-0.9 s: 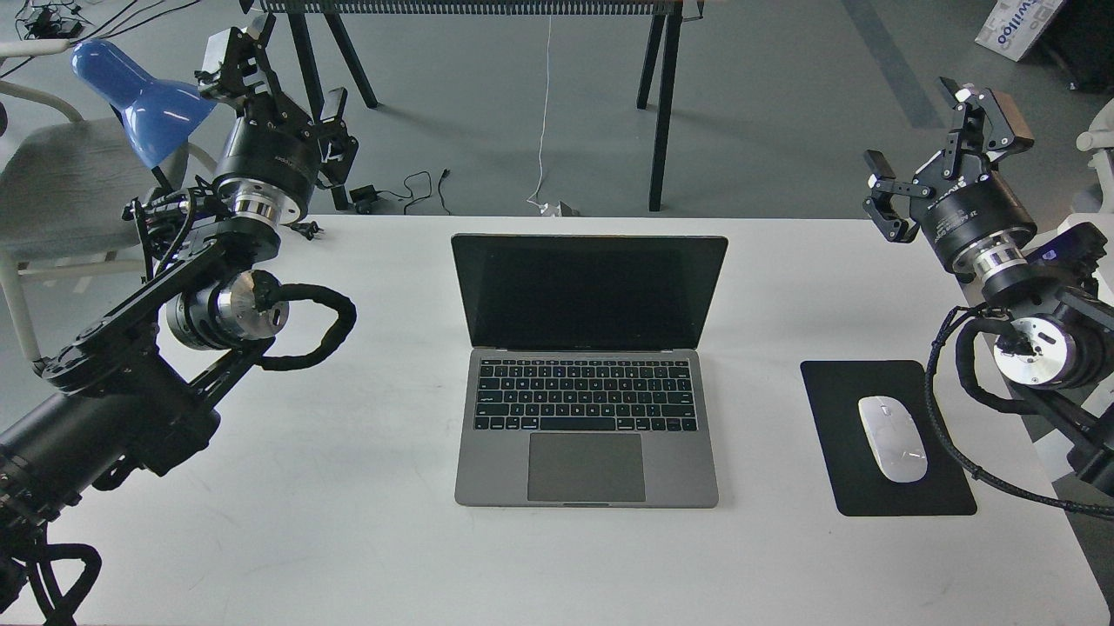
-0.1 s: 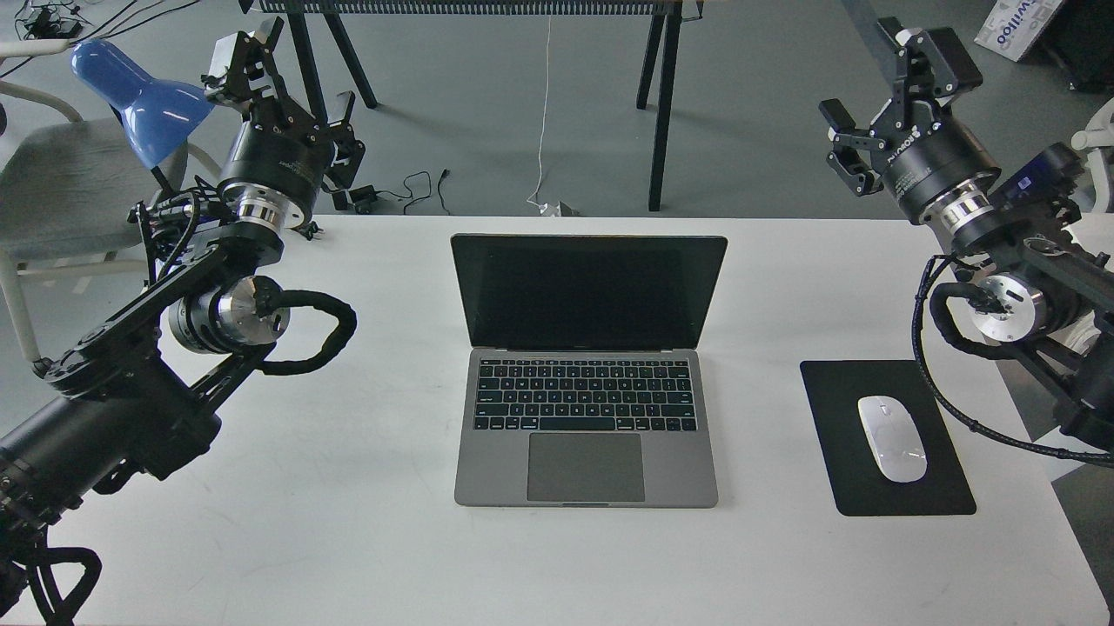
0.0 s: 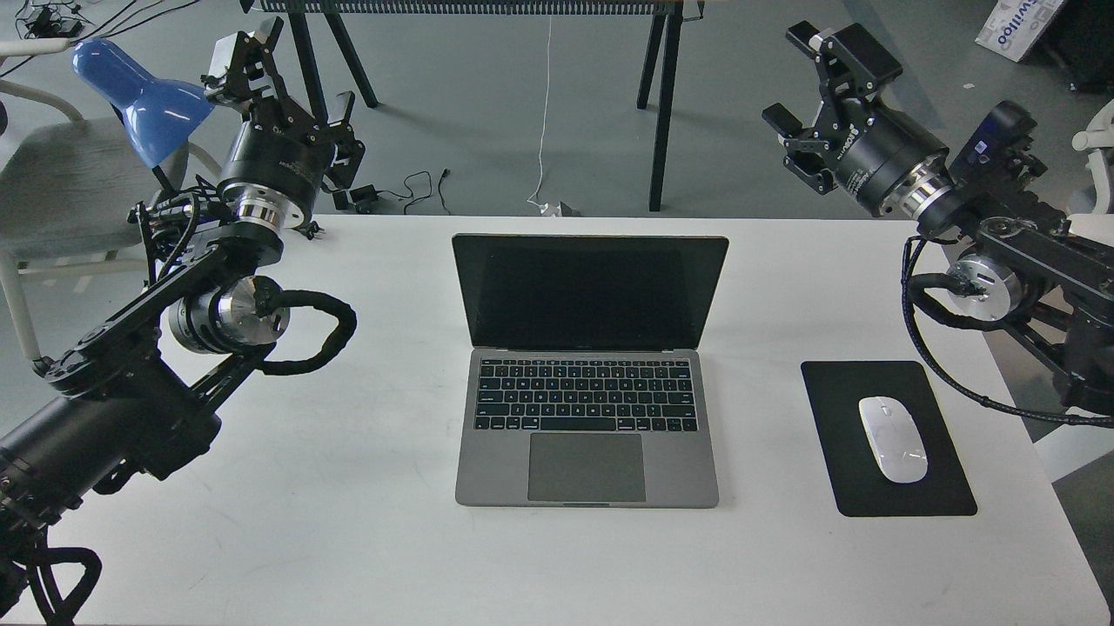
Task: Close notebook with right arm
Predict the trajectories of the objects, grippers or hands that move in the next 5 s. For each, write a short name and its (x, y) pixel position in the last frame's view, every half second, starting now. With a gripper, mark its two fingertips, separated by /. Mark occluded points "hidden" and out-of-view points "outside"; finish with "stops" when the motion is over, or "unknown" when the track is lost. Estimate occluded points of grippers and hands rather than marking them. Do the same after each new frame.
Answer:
gray laptop: (588, 369) (588, 369) (588, 369) (588, 369) (588, 369) (588, 374) (588, 382) (588, 399) (588, 418) (587, 425) (587, 427)
robot's right gripper: (815, 24)/(783, 100) (713, 103)/(734, 156) (698, 93)/(727, 139) (617, 132)/(655, 170) (581, 169)/(628, 196) (556, 205)/(601, 233) (570, 209)/(613, 241) (580, 239)/(621, 271) (578, 324)/(620, 350) (586, 391)/(628, 415) (593, 439)/(636, 460)

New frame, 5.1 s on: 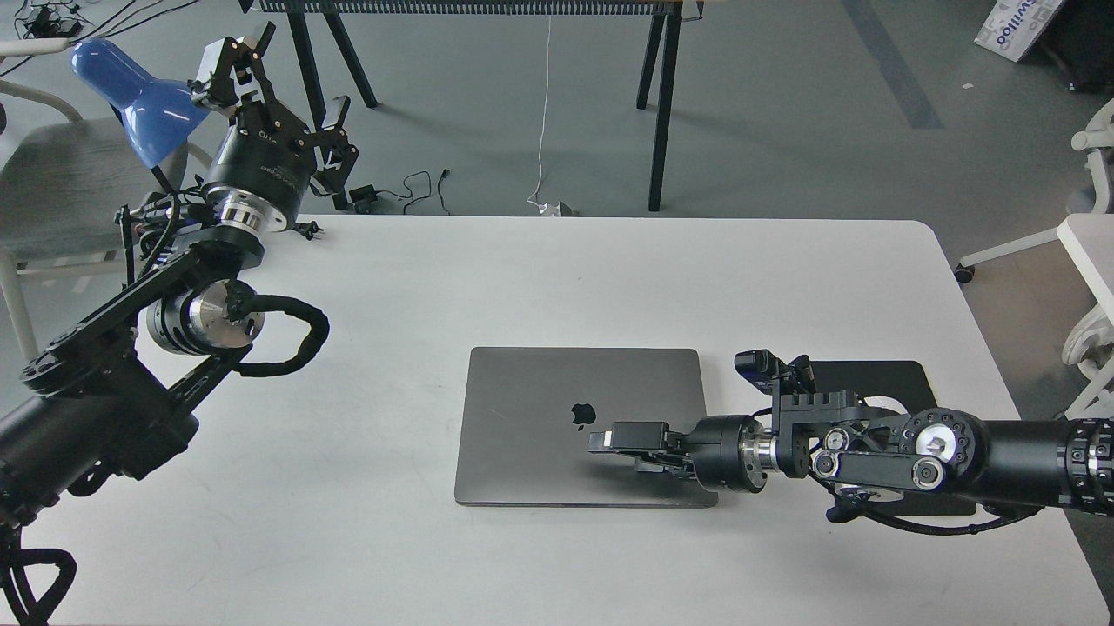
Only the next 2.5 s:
robot's right gripper: (591, 447)/(634, 467) (561, 305)/(600, 331) outside/(672, 51) outside/(775, 58) (850, 36)/(804, 107) (833, 31)/(788, 102)

